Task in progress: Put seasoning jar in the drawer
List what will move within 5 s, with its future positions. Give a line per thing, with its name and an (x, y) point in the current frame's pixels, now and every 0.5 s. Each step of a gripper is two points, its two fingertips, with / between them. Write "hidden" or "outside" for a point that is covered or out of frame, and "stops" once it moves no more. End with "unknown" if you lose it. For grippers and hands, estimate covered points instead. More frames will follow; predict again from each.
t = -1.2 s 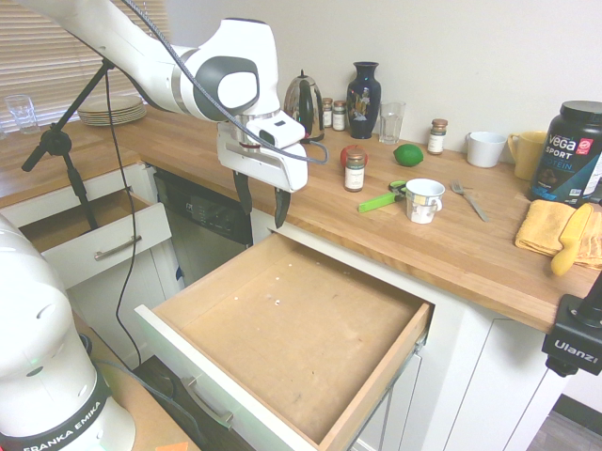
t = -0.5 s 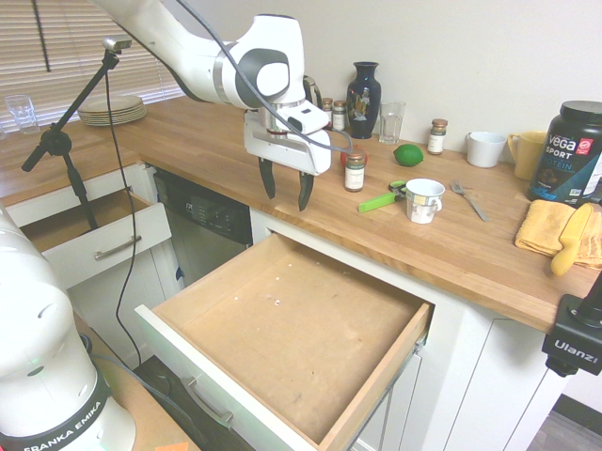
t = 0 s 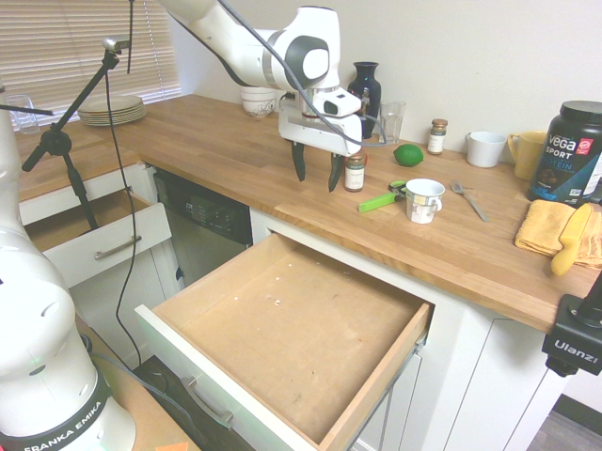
seasoning jar with white label: (355, 172) (355, 172) (355, 172) (355, 172) (354, 172) (354, 171) (354, 164) (353, 151) (339, 160) (307, 192) (285, 219)
gripper: (331, 189)/(305, 179) (353, 181)/(327, 172) (363, 179)/(338, 171) (366, 182)/(341, 174) (366, 186)/(341, 178) (361, 185)/(346, 180) (365, 173)/(353, 169) (366, 156)/(353, 152) (350, 174)/(337, 170) (320, 206)/(306, 200) (267, 259)/(254, 251)

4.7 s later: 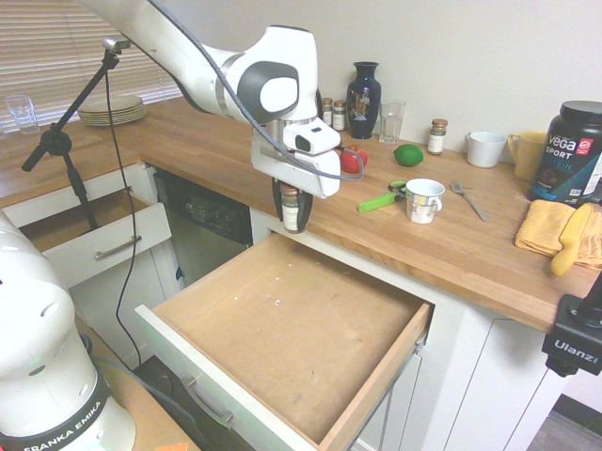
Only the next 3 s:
seasoning jar with white label: (292, 207) (281, 227) (270, 247) (279, 309) (291, 310) (313, 303) (311, 305)
gripper: (303, 224)/(289, 218) (264, 248)/(251, 240) (264, 257)/(251, 248) (288, 320)/(276, 311) (297, 326)/(285, 318) (317, 313)/(304, 305) (322, 320)/(299, 305)

